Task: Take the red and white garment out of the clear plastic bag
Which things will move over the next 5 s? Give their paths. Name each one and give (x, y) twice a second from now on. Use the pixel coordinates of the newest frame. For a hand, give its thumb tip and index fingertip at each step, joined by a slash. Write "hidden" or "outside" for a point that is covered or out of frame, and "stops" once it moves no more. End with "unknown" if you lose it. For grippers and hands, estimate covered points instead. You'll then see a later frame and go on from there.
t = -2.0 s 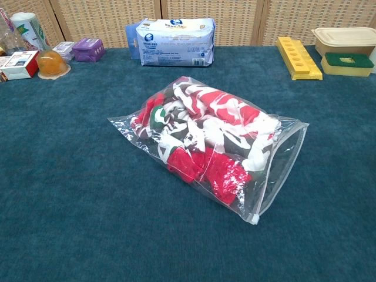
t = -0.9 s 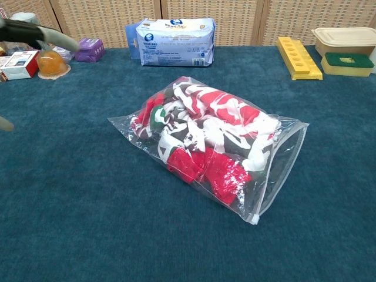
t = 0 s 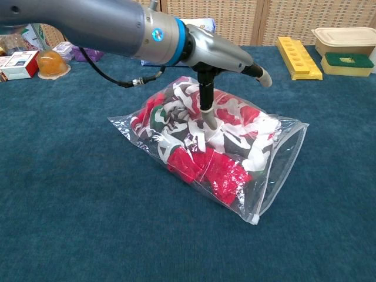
clear plastic zip bag: (216, 143) (224, 147) (222, 143) (231, 126) (244, 63) (249, 70) (262, 77) (272, 79) (277, 79) stops
red and white garment: (208, 135) (216, 142) (215, 141) (218, 125) (231, 60) (238, 67) (251, 74) (261, 76) (266, 77) stops
left robot hand: (214, 127)/(268, 84) (237, 153)/(287, 119) (242, 145)/(270, 115) (249, 118)/(265, 92) (245, 41)/(262, 15) (247, 49)/(264, 19) (260, 59)/(276, 24) (271, 61)/(286, 25) (277, 62)/(291, 25) (279, 64)/(293, 27) (276, 66)/(291, 27)
right robot hand: outside outside outside outside outside outside outside (373, 70)/(358, 12) (364, 74)/(337, 23) (357, 74)/(335, 24) (370, 67)/(344, 15)

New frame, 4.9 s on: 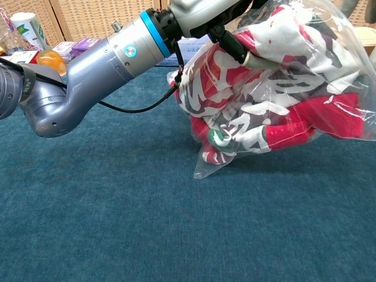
clear plastic zip bag: (278, 81) (277, 80) (280, 78) (283, 78) (284, 80) (285, 84) (285, 90) (284, 97) (284, 107) (287, 111) (287, 115)
red and white garment: (267, 80) (265, 79) (268, 76) (271, 76) (273, 78) (274, 83) (275, 88) (274, 96) (274, 107) (278, 111) (277, 114)
left robot hand: (277, 66)/(291, 28) (274, 65)/(289, 27) (276, 61)/(291, 24) (280, 60)/(294, 23) (283, 63)/(297, 26) (284, 67)/(298, 28) (283, 73)/(296, 32) (275, 77)/(288, 31) (250, 75)/(287, 1) (178, 74)/(214, 16) (148, 105)/(179, 73)
right robot hand: (370, 69)/(342, 17) (369, 59)/(350, 6) (357, 69)/(337, 14) (347, 73)/(324, 22) (337, 75)/(321, 32) (332, 72)/(321, 36) (328, 68)/(318, 40) (327, 70)/(315, 47) (331, 82)/(317, 58) (335, 86)/(321, 63) (334, 91)/(320, 68)

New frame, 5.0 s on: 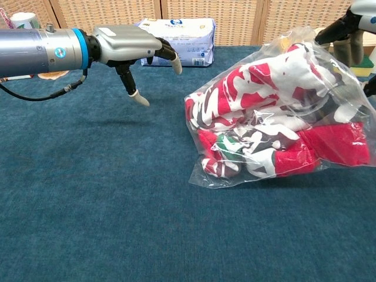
clear plastic zip bag: (287, 115) (289, 115) (290, 116) (277, 124) (247, 138) (230, 147) (227, 145) (211, 132) (183, 125) (139, 119) (103, 117)
red and white garment: (277, 114) (280, 115) (281, 116) (269, 125) (237, 141) (223, 150) (223, 148) (226, 137) (236, 124) (262, 112) (293, 118)
left robot hand: (148, 105)/(179, 73) (178, 110)/(198, 85) (198, 111)/(210, 94) (189, 108)/(198, 97) (157, 108)/(164, 98) (142, 105)/(146, 97) (139, 102)/(142, 94) (124, 97)/(125, 92) (99, 90)/(101, 86) (59, 81)/(60, 76) (24, 70)/(26, 61)
right robot hand: (334, 91)/(320, 68) (337, 92)/(323, 69) (339, 95)/(325, 72) (328, 108)/(313, 85) (305, 131)/(288, 106) (296, 144)/(280, 117) (296, 143)/(282, 117) (308, 126)/(298, 103) (320, 113)/(314, 93) (346, 92)/(343, 72) (375, 76)/(375, 53)

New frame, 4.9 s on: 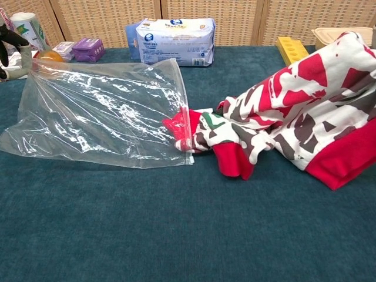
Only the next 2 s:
clear plastic zip bag: (103, 114) (104, 129) (104, 135) stops
red and white garment: (293, 116) (295, 125) stops
left robot hand: (28, 70)/(28, 65) (8, 66)/(20, 43) outside outside outside

